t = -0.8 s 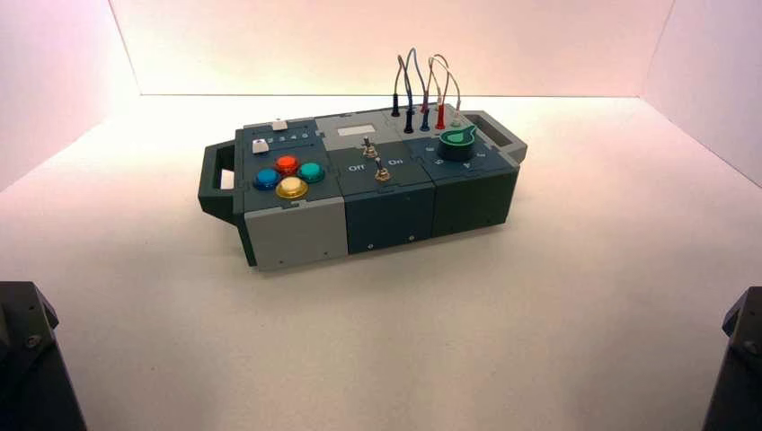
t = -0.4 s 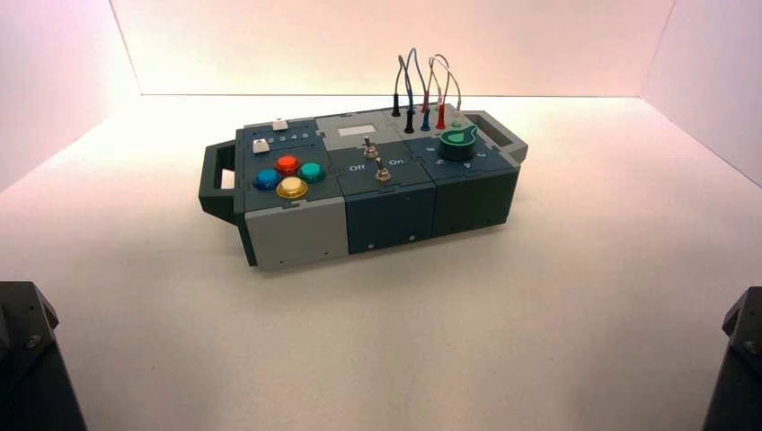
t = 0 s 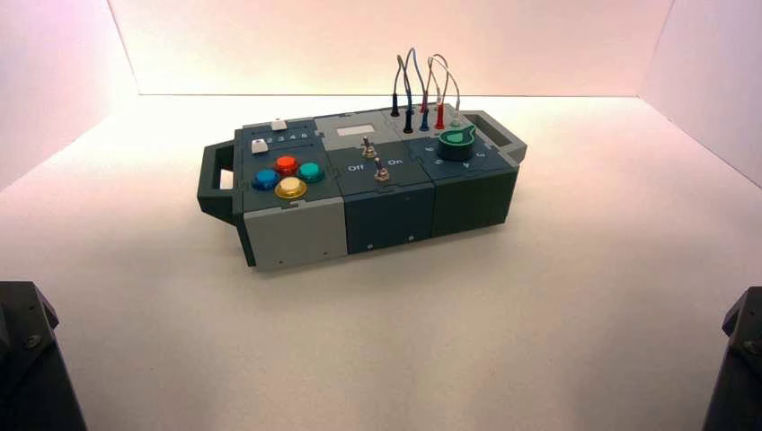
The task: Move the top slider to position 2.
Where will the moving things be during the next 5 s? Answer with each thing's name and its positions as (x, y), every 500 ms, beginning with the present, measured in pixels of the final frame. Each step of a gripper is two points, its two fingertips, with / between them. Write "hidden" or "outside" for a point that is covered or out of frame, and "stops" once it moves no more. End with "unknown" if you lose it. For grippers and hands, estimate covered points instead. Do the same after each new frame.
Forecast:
left gripper: outside outside (105, 38)/(109, 33) (105, 42)/(109, 37) (105, 45)/(109, 40) (105, 49)/(109, 44) (105, 49)/(109, 44) (105, 51)/(109, 46) stops
right gripper: outside (481, 61)/(485, 65) (429, 43)/(432, 46) (385, 67)/(388, 70) (341, 92)/(343, 93) (296, 117)/(299, 117) (289, 119)/(292, 119) (288, 125)/(290, 125) (283, 125)/(286, 125) stops

